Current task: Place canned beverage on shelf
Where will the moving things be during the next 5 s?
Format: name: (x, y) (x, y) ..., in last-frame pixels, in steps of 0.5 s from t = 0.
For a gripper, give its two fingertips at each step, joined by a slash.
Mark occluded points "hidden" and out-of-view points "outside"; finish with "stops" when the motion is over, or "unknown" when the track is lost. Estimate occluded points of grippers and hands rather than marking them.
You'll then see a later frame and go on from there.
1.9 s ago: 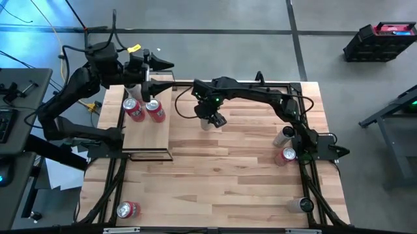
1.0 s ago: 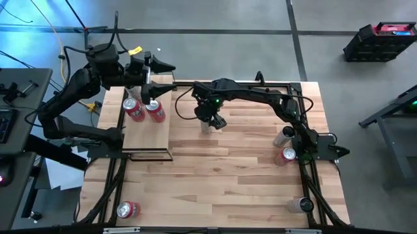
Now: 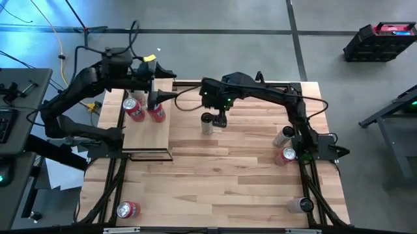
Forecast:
silver can with black top: (207, 124) (207, 124) (207, 124) (207, 124) (207, 124) (207, 124) (207, 124) (206, 121) (200, 113) (172, 85) (161, 92)
robot's left gripper: (177, 77)/(179, 94) (191, 82)/(195, 98) (203, 97)/(210, 111) (206, 105)/(215, 118) (206, 110)/(215, 123) (206, 112)/(214, 126) (204, 114)/(212, 126) (206, 116)/(211, 125) (199, 107)/(206, 115) (166, 78)/(176, 82) (151, 83)/(161, 86)
robot's right gripper: (215, 120)/(217, 107) (233, 95)/(242, 82) (247, 87)/(258, 74) (248, 83)/(259, 70) (247, 83)/(258, 71) (247, 84)/(258, 72) (247, 84)/(258, 71) (247, 84)/(258, 71) (247, 83)/(258, 71) (246, 83)/(257, 70) (244, 80)/(255, 67)

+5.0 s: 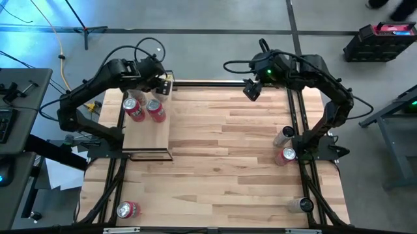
robot's left gripper: (151, 83)/(161, 86) (149, 86)/(160, 88) (150, 85)/(161, 88) (147, 85)/(159, 87) (148, 85)/(159, 87) (149, 85)/(160, 86) (147, 85)/(160, 87) (147, 84)/(161, 86) (147, 77)/(161, 80) (144, 70)/(159, 72) (160, 56)/(173, 63)
robot's right gripper: (244, 80)/(255, 67) (238, 82)/(247, 69) (233, 83)/(241, 69) (232, 83)/(240, 69) (232, 83)/(240, 69) (232, 82)/(241, 70) (232, 82)/(241, 69) (232, 83)/(241, 70) (232, 83)/(241, 70) (232, 83)/(242, 70) (239, 88)/(249, 76)

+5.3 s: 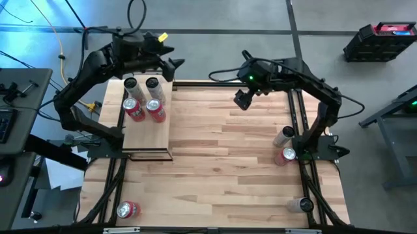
robot's left gripper: (174, 49)/(184, 60) (185, 53)/(191, 68) (189, 50)/(195, 66) (189, 51)/(195, 66) (191, 52)/(197, 68) (192, 53)/(197, 68) (192, 53)/(197, 68) (198, 54)/(203, 69) (198, 55)/(204, 69) (198, 55)/(203, 70) (197, 58)/(202, 73)
robot's right gripper: (237, 95)/(246, 83) (234, 108)/(242, 95) (243, 109)/(252, 95) (268, 118)/(281, 111) (280, 122)/(291, 116) (281, 121)/(290, 111) (283, 129)/(294, 121) (280, 128)/(296, 124) (278, 134)/(294, 133) (278, 134)/(290, 136) (275, 132)/(285, 132)

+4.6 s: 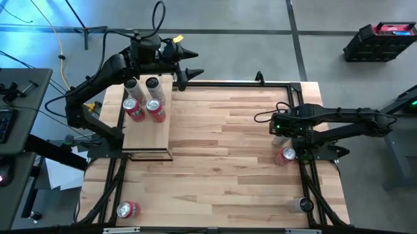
silver can with black top: (283, 136) (274, 132) (247, 122) (219, 112) (209, 109) (211, 110) stops
robot's left gripper: (198, 55)/(203, 70) (197, 58)/(202, 73) (185, 55)/(190, 71) (174, 60)/(178, 75) (171, 63)/(175, 78) (171, 63)/(175, 78) (169, 59)/(174, 72) (167, 56)/(175, 67) (186, 59)/(192, 72) (207, 67)/(212, 82) (217, 80)/(219, 94)
robot's right gripper: (279, 134)/(289, 136) (272, 130)/(283, 130) (243, 109)/(250, 103) (218, 106)/(216, 96) (217, 112)/(213, 103) (216, 114)/(212, 104) (216, 113)/(213, 101) (224, 113)/(223, 100) (231, 101)/(236, 87) (246, 90)/(255, 76) (256, 86)/(267, 73)

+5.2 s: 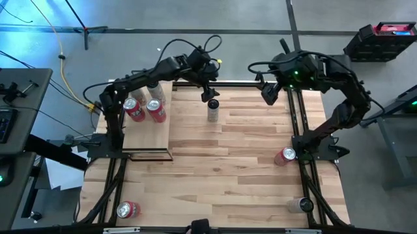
silver can with black top: (213, 110) (213, 110) (213, 110) (213, 110) (213, 110) (213, 110) (213, 110) (213, 110) (207, 91) (183, 62) (152, 64)
robot's left gripper: (216, 82)/(219, 95) (217, 90)/(219, 104) (212, 92)/(216, 106) (213, 93)/(215, 107) (215, 99)/(217, 112) (214, 100)/(216, 113) (215, 102)/(216, 112) (214, 102)/(216, 111) (208, 83)/(212, 92) (178, 46)/(187, 54) (141, 46)/(152, 50)
robot's right gripper: (257, 86)/(267, 73) (256, 85)/(268, 72) (256, 85)/(268, 72) (256, 85)/(268, 73) (256, 85)/(268, 73) (256, 85)/(268, 73) (256, 85)/(268, 73) (256, 85)/(268, 73) (256, 85)/(267, 72) (253, 85)/(265, 72) (244, 89)/(255, 76)

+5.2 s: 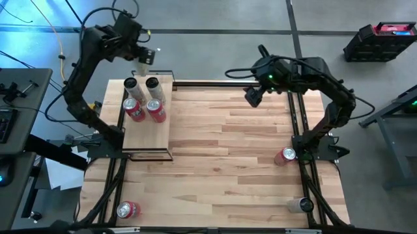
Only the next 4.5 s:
silver can with black top: (140, 64) (137, 69) (139, 73) (139, 75) stops
robot's left gripper: (132, 52)/(144, 55) (131, 58)/(143, 61) (134, 63)/(145, 65) (135, 64)/(146, 67) (136, 66)/(147, 69) (136, 66)/(146, 69) (135, 66)/(147, 69) (134, 66)/(147, 70) stops

